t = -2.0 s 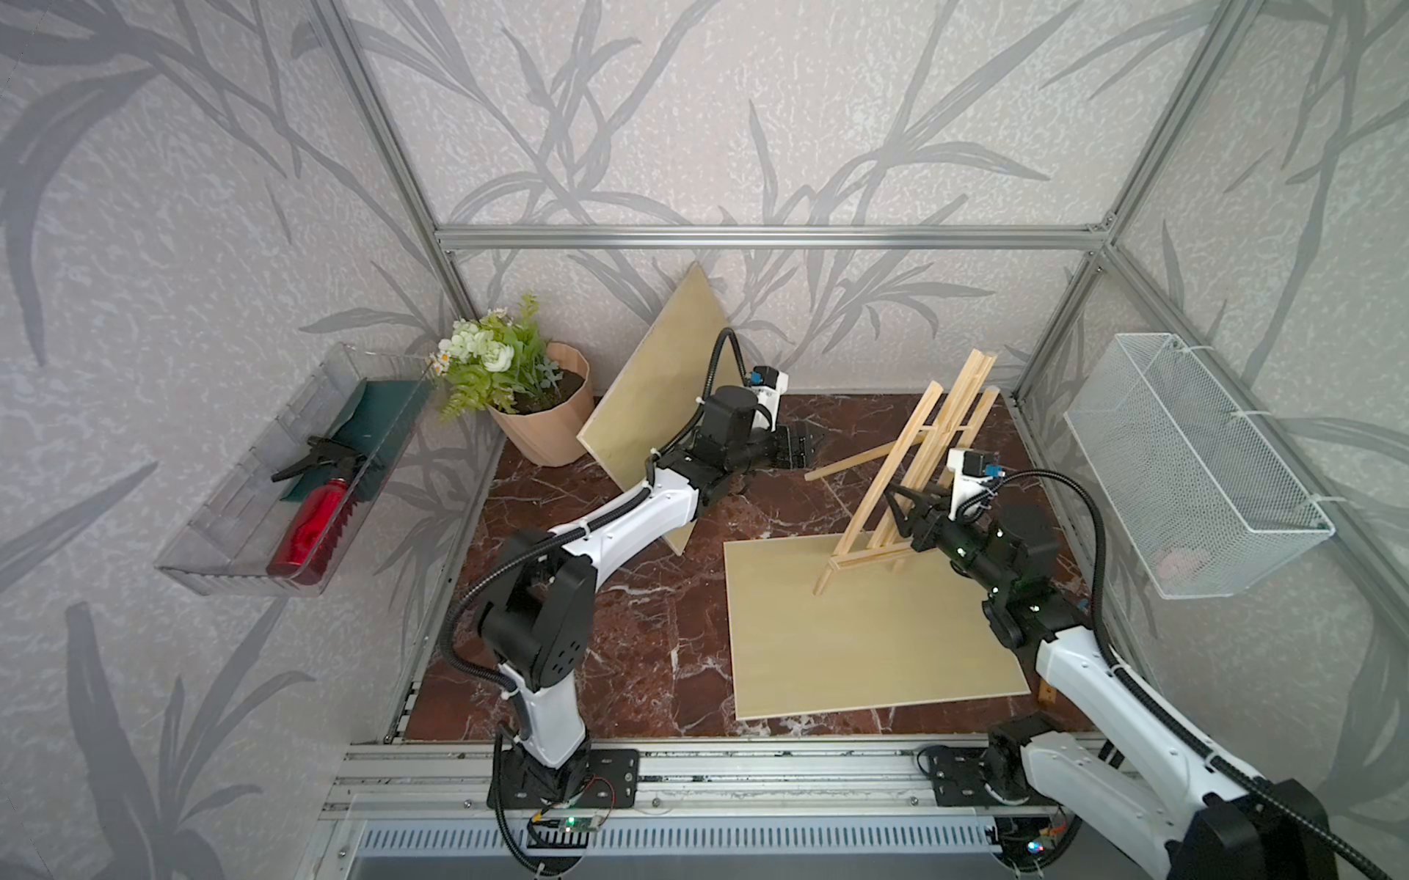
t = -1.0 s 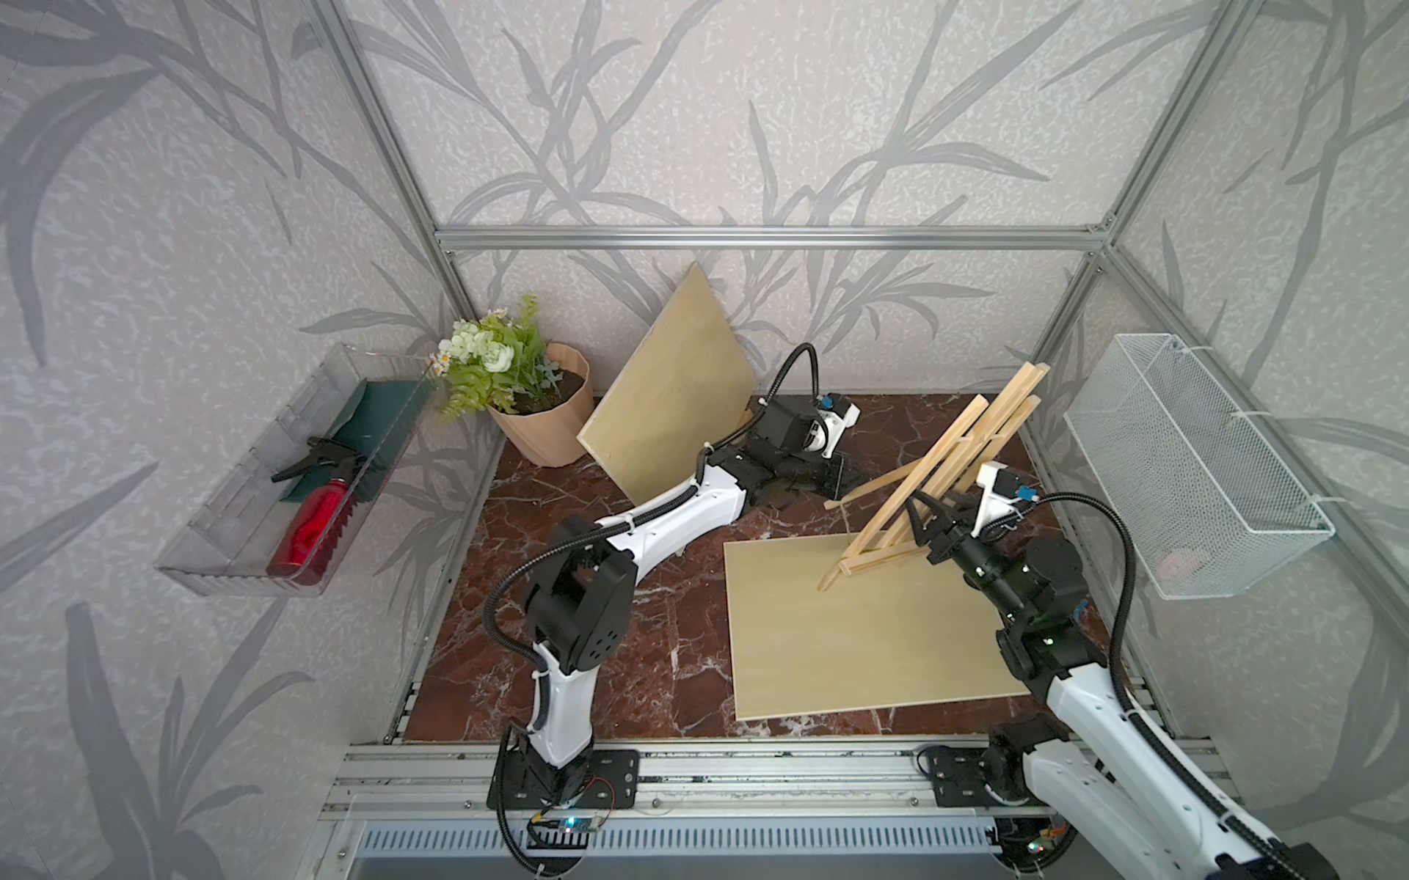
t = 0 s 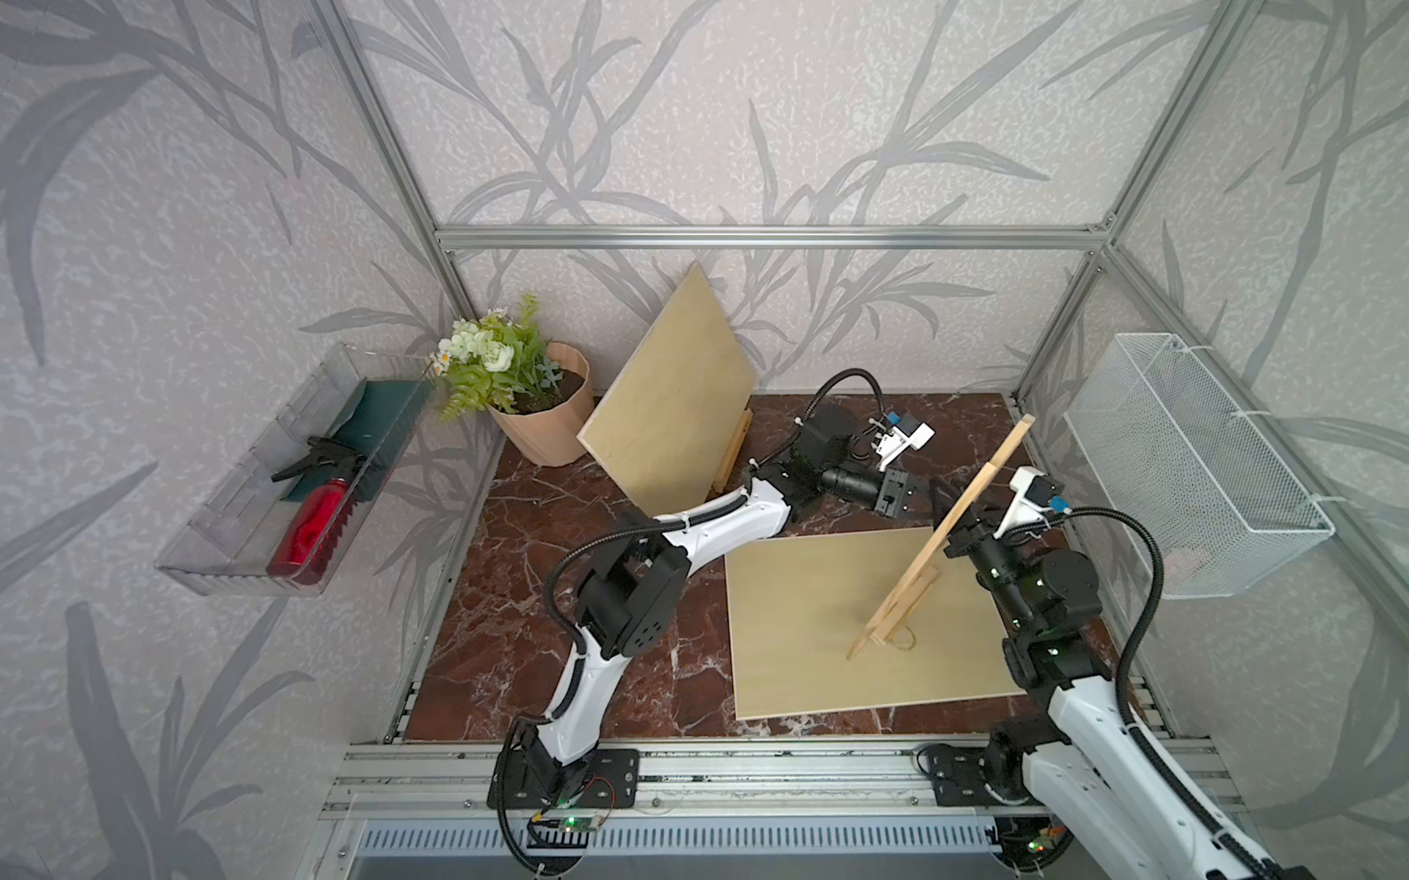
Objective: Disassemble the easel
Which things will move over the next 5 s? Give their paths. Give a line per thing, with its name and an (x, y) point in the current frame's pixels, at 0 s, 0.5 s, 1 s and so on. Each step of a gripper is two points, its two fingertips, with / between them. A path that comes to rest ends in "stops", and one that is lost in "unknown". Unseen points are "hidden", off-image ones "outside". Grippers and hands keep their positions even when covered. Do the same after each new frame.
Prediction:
pale wooden easel: (942, 539) (942, 543) (948, 504) (901, 476) (891, 469) stops
robot's left gripper: (947, 512)/(949, 512) (911, 464)/(911, 463) (866, 438)/(868, 438) (825, 435)/(829, 436) (826, 444)/(831, 446) (825, 449)/(832, 452) (825, 450)/(832, 453) (817, 452)/(831, 458) (756, 433)/(775, 441) (733, 434)/(755, 439) (777, 457)/(827, 470)
robot's right gripper: (933, 480)/(952, 479) (935, 477)/(952, 478) (965, 437)/(985, 449) (924, 426)/(935, 447) (913, 427)/(917, 448) (935, 448)/(938, 475) (922, 443)/(926, 474) (916, 430)/(924, 467) (877, 436)/(900, 470) (805, 560)/(839, 553) (793, 578)/(827, 562)

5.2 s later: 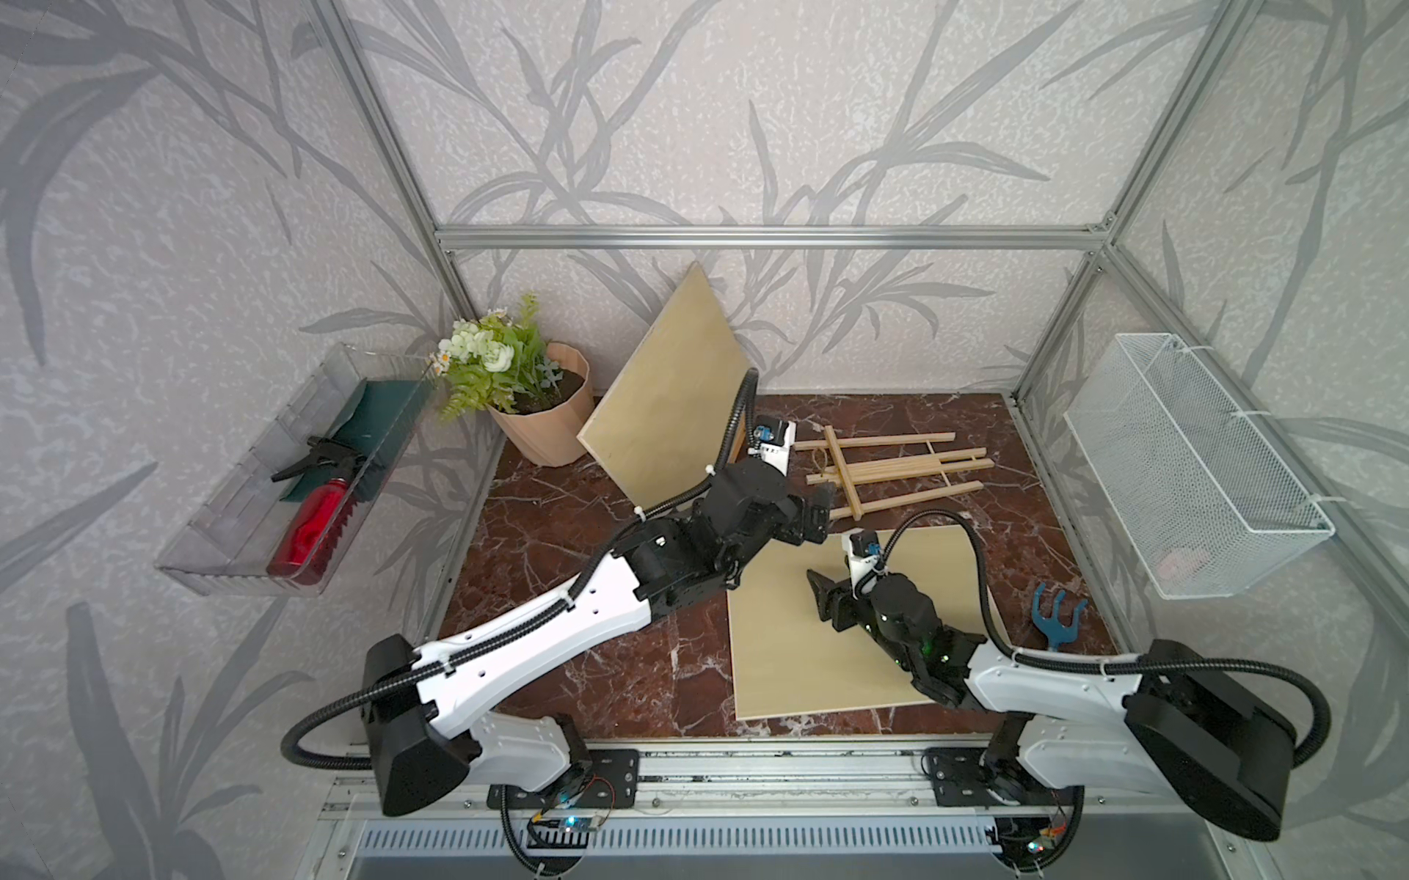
plywood board: (672, 407) (672, 407) (672, 407) (676, 407) (683, 407) (685, 408) (695, 409) (698, 412) (695, 417) (693, 423) (693, 429)
robot's left gripper: (763, 469)/(828, 485) (611, 489)/(676, 476) (585, 498)/(635, 473) (624, 477)/(661, 465) (635, 471)/(669, 466) (634, 465)/(670, 462) (647, 459)/(664, 459) (651, 465)/(663, 465) (651, 467)/(662, 467) (649, 471)/(661, 471) (636, 445)/(640, 444)

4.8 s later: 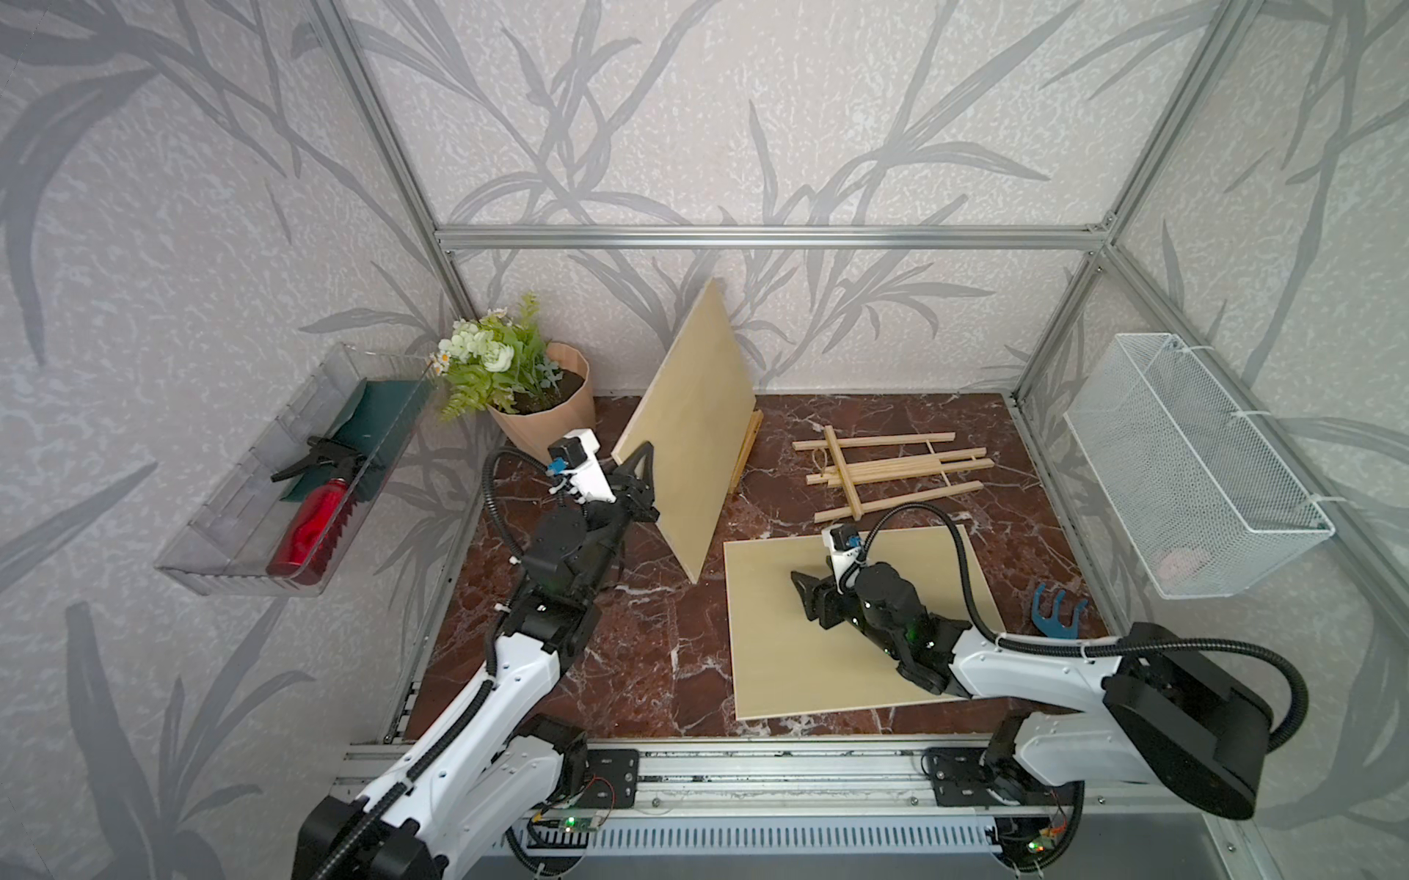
plywood board: (691, 427) (694, 432) (696, 433) (694, 436) (692, 436) (695, 427) (720, 416) (755, 452) (797, 480) (832, 530) (842, 563)
robot's left gripper: (641, 445)/(649, 445) (638, 445)/(642, 444) (637, 437)/(641, 436) (635, 423)/(640, 423) (624, 409)/(628, 409) (618, 399)/(623, 398) (613, 374)/(617, 373) (655, 382)/(658, 380) (690, 398)/(693, 396) (739, 440)/(742, 439) (762, 478)/(764, 476)
robot's right gripper: (793, 575)/(826, 561) (792, 576)/(825, 561) (792, 577)/(824, 562) (791, 579)/(823, 563) (791, 579)/(823, 564) (791, 577)/(823, 562) (819, 555)/(854, 543) (909, 537)/(952, 544) (945, 539)/(989, 549) (963, 540)/(1007, 552) (936, 542)/(981, 549)

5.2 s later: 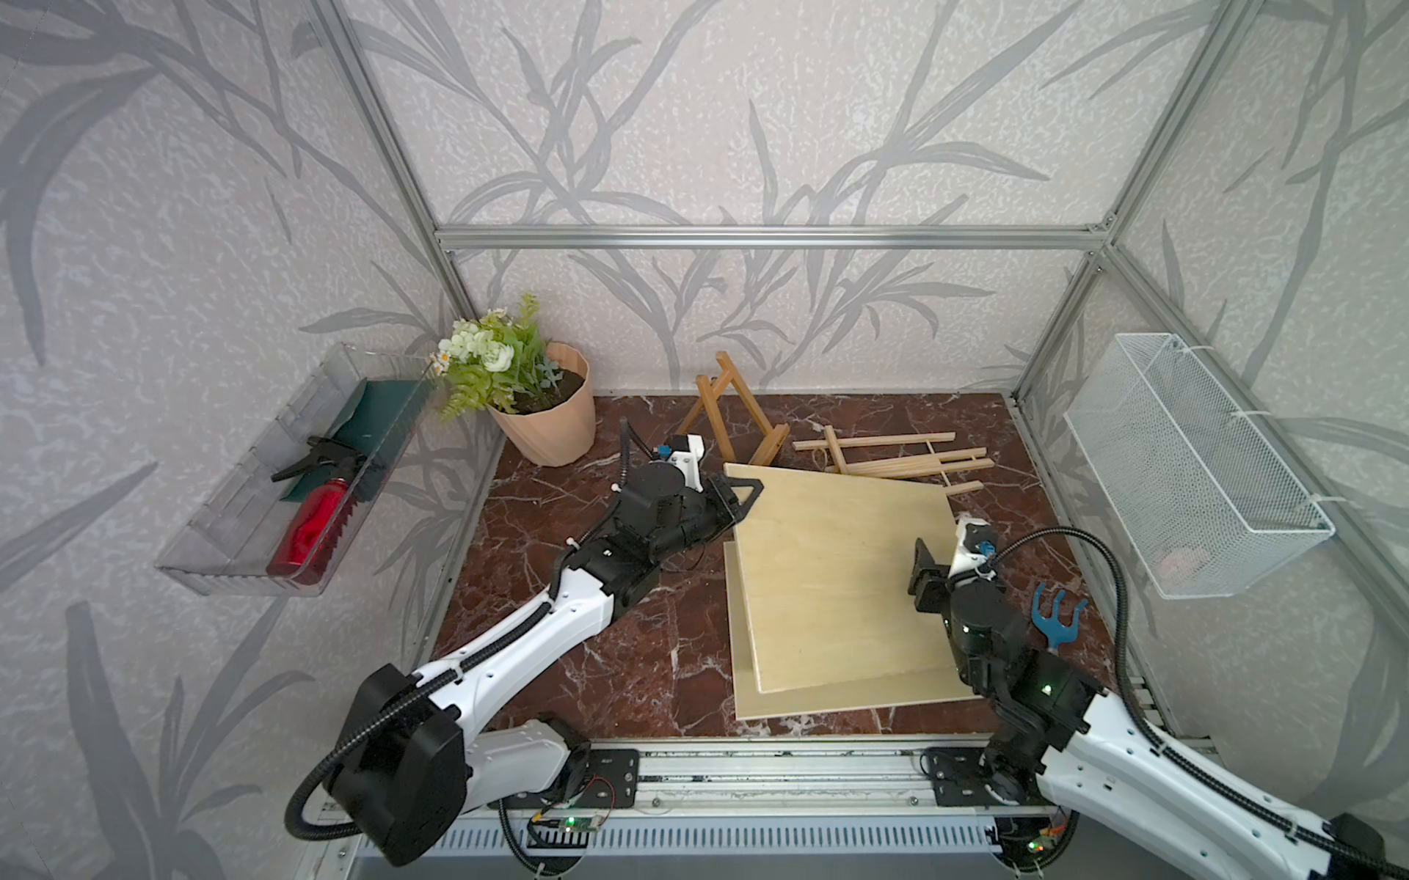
plywood board: (845, 576) (843, 592) (853, 604) (863, 609) (861, 612) (859, 620) stops
robot's left gripper: (758, 487)/(761, 485) (749, 504)/(751, 502) (763, 522)/(765, 519) (769, 523)/(771, 521) (766, 522)/(768, 520) (732, 553)/(744, 541) (731, 544)/(744, 530) (718, 530)/(744, 505) (653, 560)/(697, 541) (629, 593)/(677, 577) (631, 605)/(676, 588)
robot's right gripper: (920, 541)/(965, 545) (901, 547)/(943, 549) (897, 546)/(939, 548) (894, 547)/(935, 549) (891, 548)/(932, 550) (884, 552)/(924, 553) (881, 553)/(920, 554) (877, 555)/(917, 555) (857, 553)/(895, 549) (793, 543)/(824, 532) (713, 481)/(742, 465)

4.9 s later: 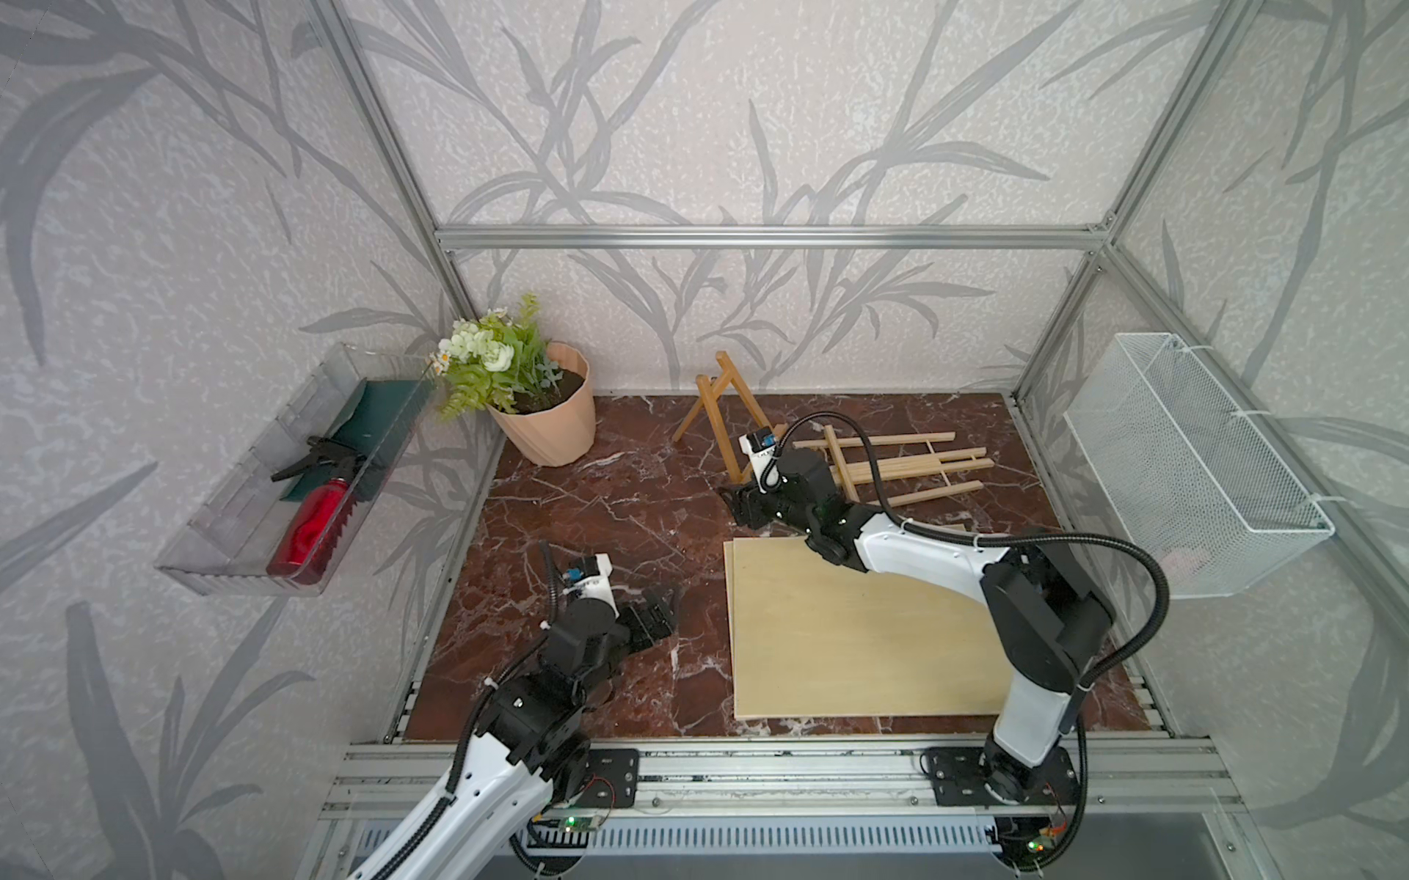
small orange-brown wooden easel: (735, 429) (735, 429) (735, 429) (733, 427) (724, 431) (702, 438) (733, 469) (730, 502) (711, 507) stops
robot's left gripper: (632, 606)/(676, 588) (636, 610)/(680, 593) (640, 611)/(685, 594) (637, 606)/(683, 590) (623, 604)/(670, 588) (605, 602)/(648, 586) (606, 599)/(636, 588) (614, 596)/(628, 590) (613, 570)/(625, 564) (598, 534)/(605, 529) (627, 504)/(633, 501)
robot's right gripper: (720, 490)/(750, 474) (724, 445)/(750, 433) (712, 447)/(730, 437) (713, 442)/(721, 437) (703, 448)/(710, 443) (691, 466)/(699, 459) (722, 498)/(728, 491) (725, 547)/(732, 539) (700, 528)/(705, 519) (715, 535)/(718, 527) (716, 548)/(718, 540)

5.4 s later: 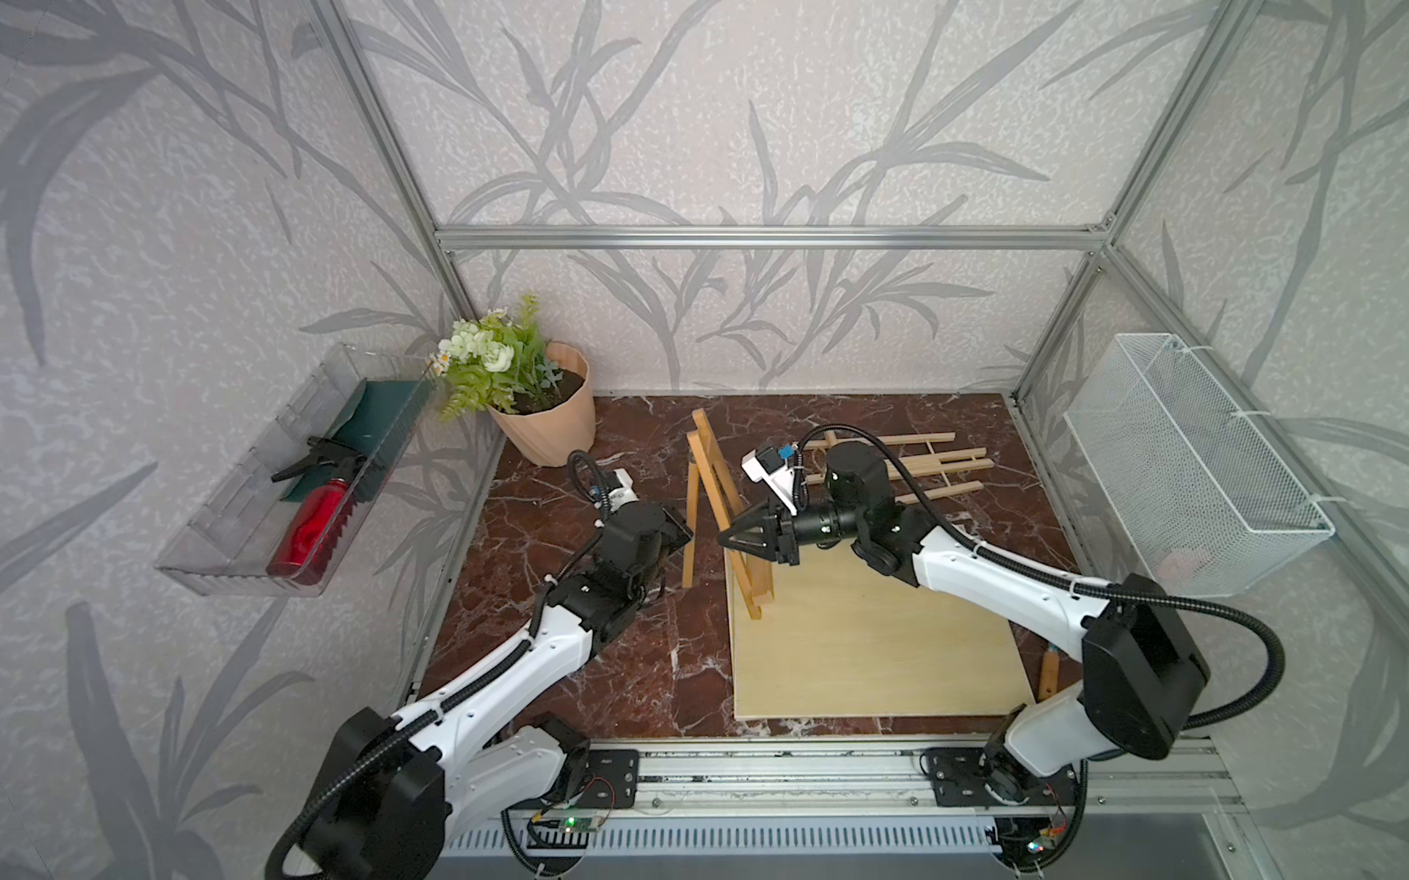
small orange-brown wooden easel: (729, 513) (735, 498) (736, 488) (737, 479) (719, 455) (699, 448) (695, 459) stops
robot's left gripper: (672, 505)/(674, 504) (723, 508)/(724, 508) (738, 507)/(740, 506) (669, 512)/(682, 505) (628, 577)/(649, 568) (618, 589)/(641, 580) (617, 588)/(640, 579) (617, 592)/(641, 582) (614, 592)/(640, 581) (602, 600)/(639, 583) (619, 590)/(665, 562)
robot's right gripper: (718, 541)/(720, 534) (723, 515)/(723, 509) (722, 509)/(722, 503) (724, 517)/(728, 511) (698, 473)/(704, 464) (684, 472)/(690, 462) (688, 485)/(693, 476) (684, 486)/(691, 474) (678, 492)/(694, 471) (671, 491)/(703, 453) (764, 429)/(817, 408)

